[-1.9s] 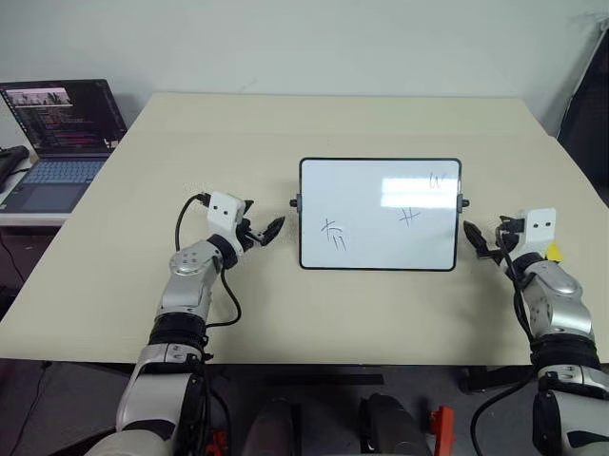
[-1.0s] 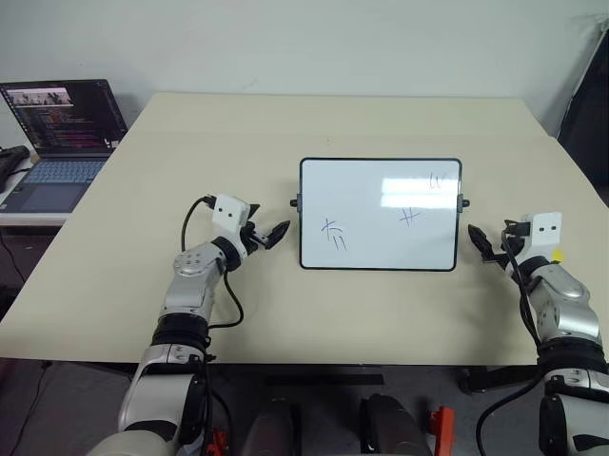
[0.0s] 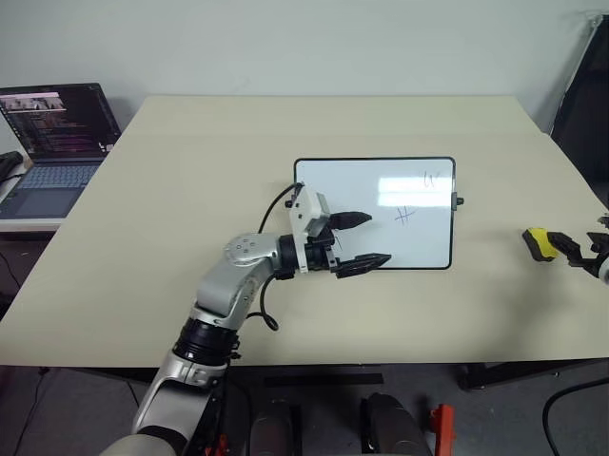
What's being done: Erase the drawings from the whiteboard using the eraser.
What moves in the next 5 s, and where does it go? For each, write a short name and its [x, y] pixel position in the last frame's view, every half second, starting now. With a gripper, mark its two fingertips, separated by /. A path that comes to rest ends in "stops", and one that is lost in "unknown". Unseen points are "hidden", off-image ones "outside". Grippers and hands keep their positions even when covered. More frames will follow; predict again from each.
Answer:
yellow and black eraser: [540, 244] [540, 244] [541, 243] [530, 233] [503, 211] [475, 189] [436, 190] [381, 198] [333, 230] [343, 212] [345, 254]
left gripper: [372, 218]/[391, 256] [380, 226]/[400, 266] [381, 229]/[401, 269] [361, 224]/[380, 264] [318, 218]/[336, 258] [275, 211]/[292, 252] [266, 214]/[282, 255] [265, 219]/[280, 262] [264, 224]/[278, 267] [264, 218]/[278, 261] [268, 217]/[280, 259]
right gripper: [547, 234]/[587, 233] [532, 236]/[565, 235] [530, 240]/[554, 237] [522, 235]/[541, 229] [494, 216]/[513, 205] [466, 198]/[484, 181] [429, 199]/[444, 180] [377, 207]/[385, 189] [331, 239]/[334, 220] [342, 221]/[345, 202] [345, 263]/[344, 244]

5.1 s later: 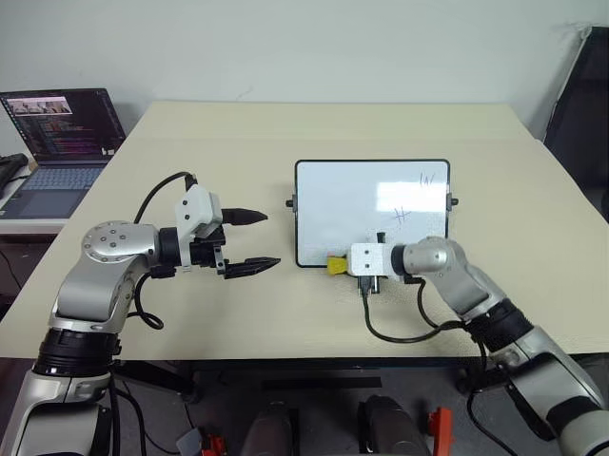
yellow and black eraser: [344, 265] [396, 244] [459, 217] [502, 195] [466, 195] [429, 196] [406, 210] [395, 236] [421, 201] [487, 187] [539, 182]
left gripper: [268, 218]/[281, 259] [271, 213]/[283, 256] [274, 208]/[286, 251] [275, 204]/[286, 248] [281, 207]/[292, 251] [288, 210]/[298, 254] [291, 212]/[301, 256] [292, 211]/[302, 256] [294, 208]/[304, 255] [284, 202]/[295, 246] [276, 192]/[289, 237]
right gripper: [345, 275]/[344, 256] [393, 253]/[397, 235] [451, 226]/[462, 208] [491, 203]/[507, 185] [456, 203]/[471, 186] [421, 203]/[434, 187] [401, 218]/[412, 201] [389, 242]/[400, 227] [417, 209]/[428, 194] [480, 198]/[494, 179] [533, 193]/[548, 175]

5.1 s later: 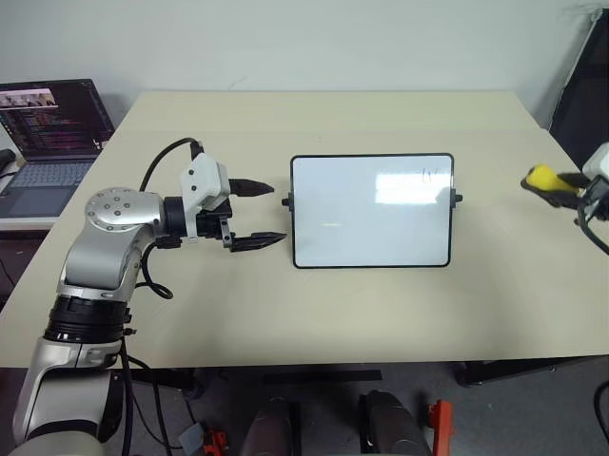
yellow and black eraser: [549, 181] [529, 160] [515, 159] [477, 162] [455, 159] [426, 180] [426, 185] [427, 176] [490, 193] [551, 213] [527, 222]
left gripper: [275, 190]/[287, 235] [275, 188]/[288, 233] [276, 188]/[288, 233] [277, 189]/[288, 233] [278, 189]/[289, 233] [278, 189]/[289, 234] [280, 195]/[292, 240] [284, 191]/[296, 237] [318, 197]/[327, 244] [347, 209]/[354, 257] [313, 186]/[331, 229]
right gripper: [543, 193]/[558, 175] [520, 171]/[536, 153] [507, 169]/[523, 151] [470, 170]/[485, 155] [450, 169]/[464, 153] [423, 190]/[436, 175] [422, 193]/[435, 178] [422, 184]/[436, 169] [483, 199]/[501, 188] [540, 214]/[566, 207] [503, 182]/[544, 170]

